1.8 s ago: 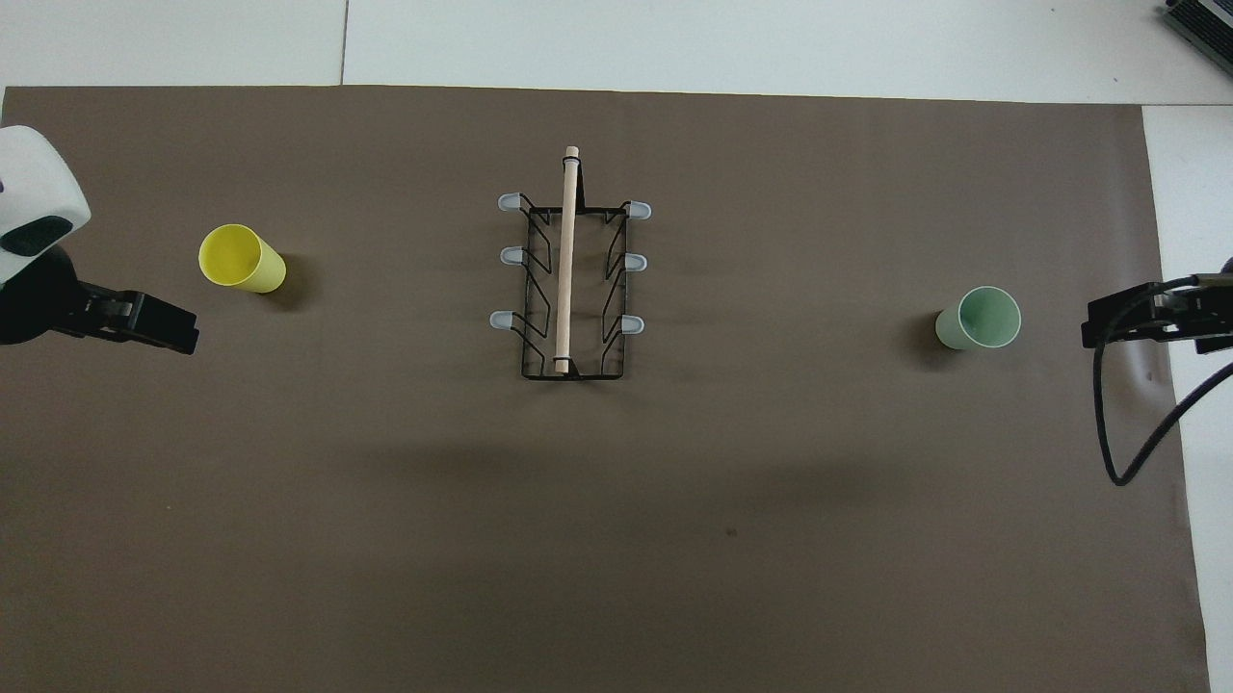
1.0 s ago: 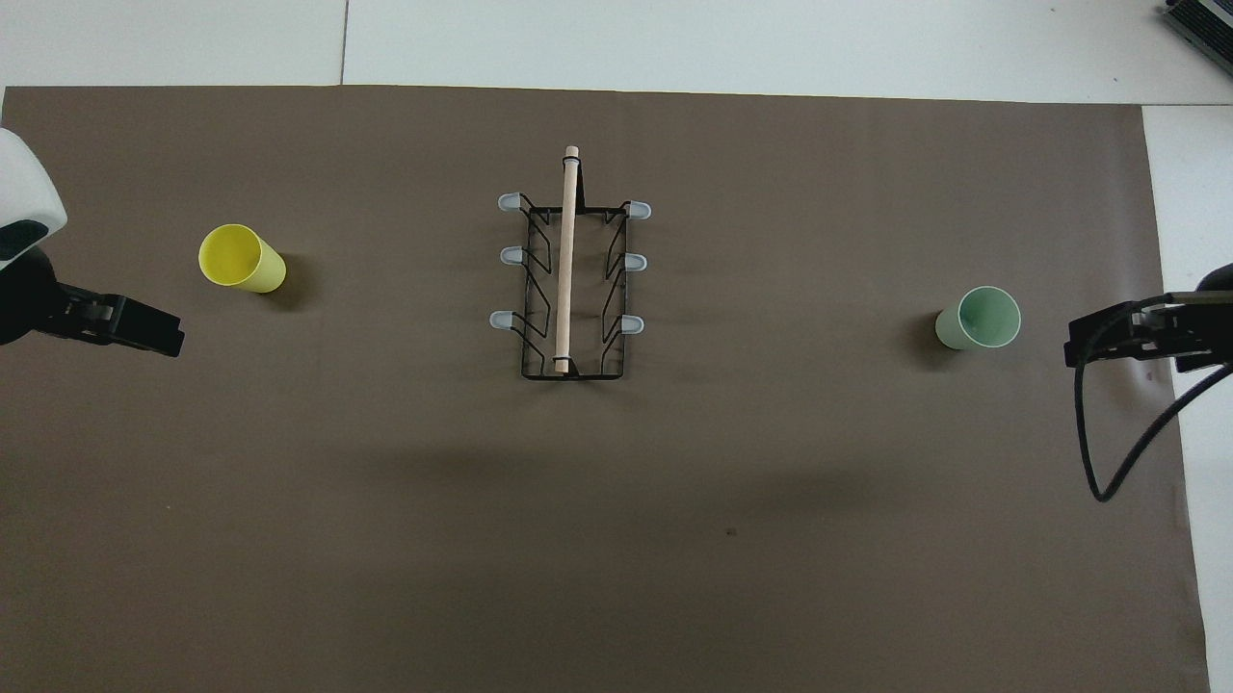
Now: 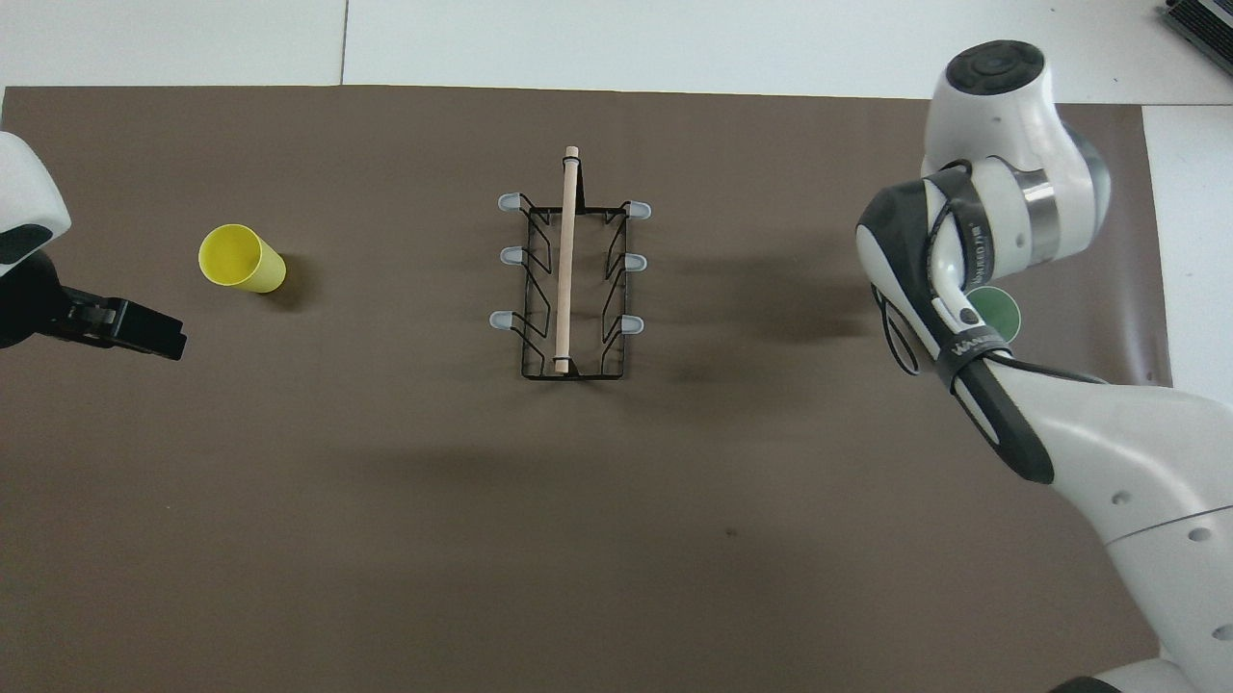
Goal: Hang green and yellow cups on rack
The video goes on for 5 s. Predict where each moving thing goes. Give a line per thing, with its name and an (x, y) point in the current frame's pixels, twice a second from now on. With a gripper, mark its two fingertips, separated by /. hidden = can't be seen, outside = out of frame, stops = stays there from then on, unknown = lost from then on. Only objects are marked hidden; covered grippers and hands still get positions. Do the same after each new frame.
yellow cup: (243, 258) (243, 258) (243, 258) (243, 258) (243, 258) (243, 258) (243, 258) (246, 256) (247, 235) (238, 216) (236, 230)
green cup: (979, 320) (979, 320) (979, 320) (986, 318) (989, 318) (996, 318) hidden hidden hidden (928, 221) (894, 234)
robot's left gripper: (171, 345)/(69, 329) (164, 345)/(65, 335) (208, 271)/(127, 298) (190, 214)/(136, 272) (169, 185)/(150, 252) (191, 212)/(197, 277) (229, 234)/(242, 296) (251, 235)/(268, 295) (273, 232)/(287, 272) (244, 194)/(255, 243) (227, 194)/(222, 250)
robot's right gripper: (978, 261)/(916, 298) (961, 276)/(936, 337) (942, 281)/(941, 346) (970, 279)/(975, 344) (986, 288)/(991, 353) (999, 291)/(999, 339) (1000, 273)/(984, 323) (1021, 263)/(991, 310) (960, 235)/(925, 281) (921, 217)/(892, 268) (880, 217)/(850, 267)

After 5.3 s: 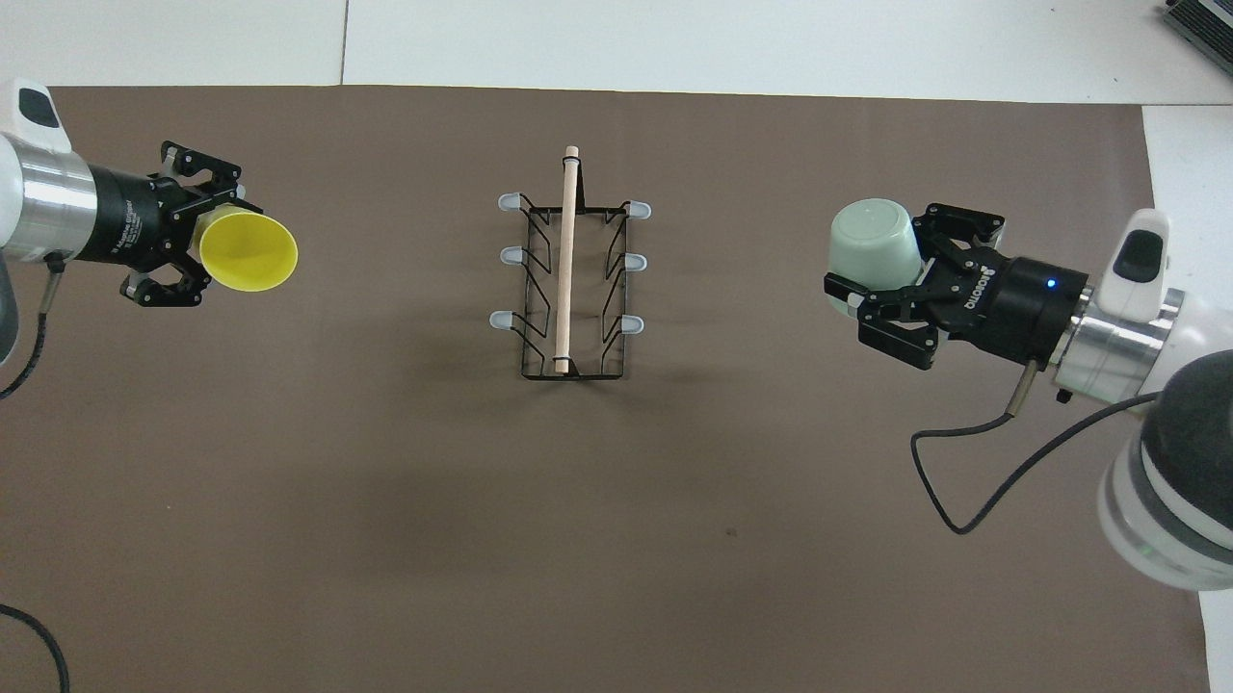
yellow cup: (245, 248) (314, 268) (387, 267) (422, 270) (435, 270) (468, 281) (491, 299) (501, 321) (509, 329) stops
green cup: (875, 252) (789, 277) (713, 306) (666, 326) (643, 338) (632, 342) (629, 340) (626, 337) (630, 322) (633, 323) (629, 332)
robot's left gripper: (257, 210)/(239, 266) (319, 223)/(290, 277) (380, 212)/(344, 258) (431, 234)/(389, 272) (449, 233)/(405, 267) (484, 251)/(439, 281) (513, 261)/(453, 301) (505, 255)/(440, 303) (443, 234)/(367, 273) (330, 226)/(243, 250) (224, 246)/(132, 269)
robot's right gripper: (856, 231)/(823, 281) (781, 247)/(739, 294) (709, 277)/(669, 320) (649, 303)/(610, 347) (641, 307)/(604, 351) (630, 309)/(593, 355) (626, 309)/(590, 355) (624, 305)/(588, 350) (628, 288)/(590, 333) (638, 288)/(599, 331) (626, 303)/(590, 344)

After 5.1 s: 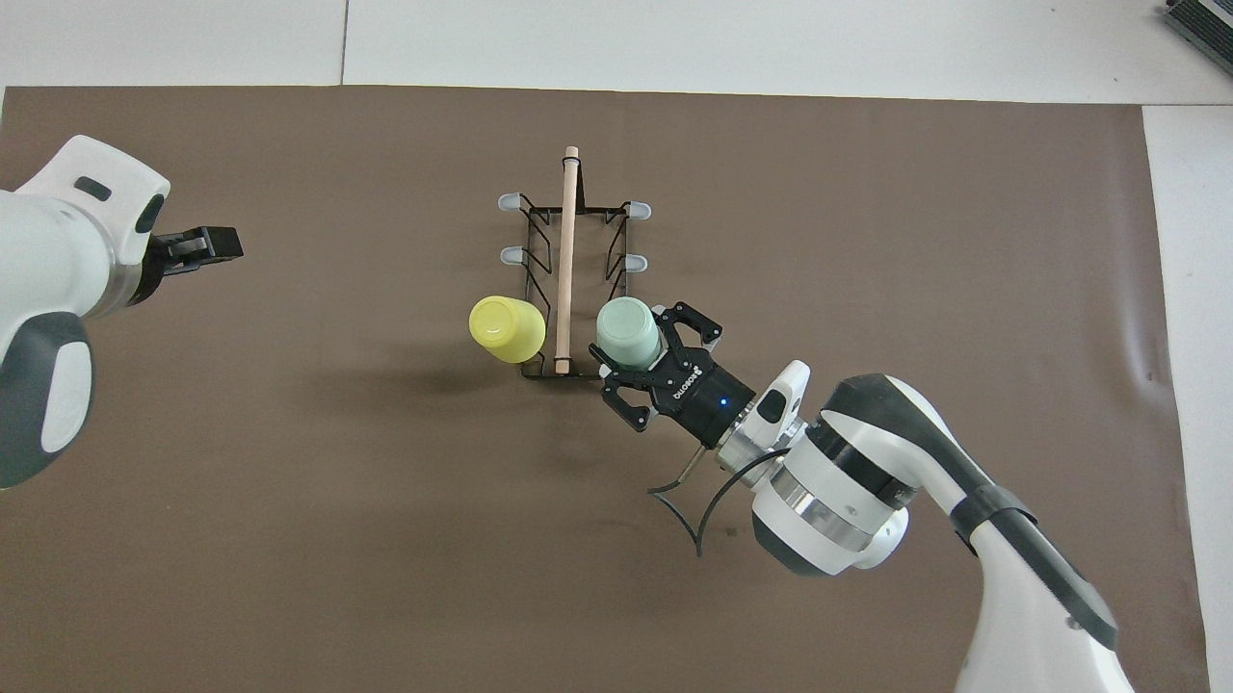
robot's left gripper: (219, 249)/(128, 271) (193, 291)/(95, 297) (124, 313)/(14, 310) (148, 329)/(42, 324) (149, 339)/(43, 334) (152, 350)/(46, 345) stops
robot's right gripper: (626, 304)/(591, 345) (644, 296)/(593, 353) (713, 282)/(655, 341) (818, 235)/(766, 300) (899, 213)/(856, 284) (948, 220)/(922, 295) (1021, 237)/(991, 315) (1123, 277)/(1042, 329) (1205, 353)/(1103, 361) (1210, 379)/(1107, 384) (1216, 380)/(1112, 386)

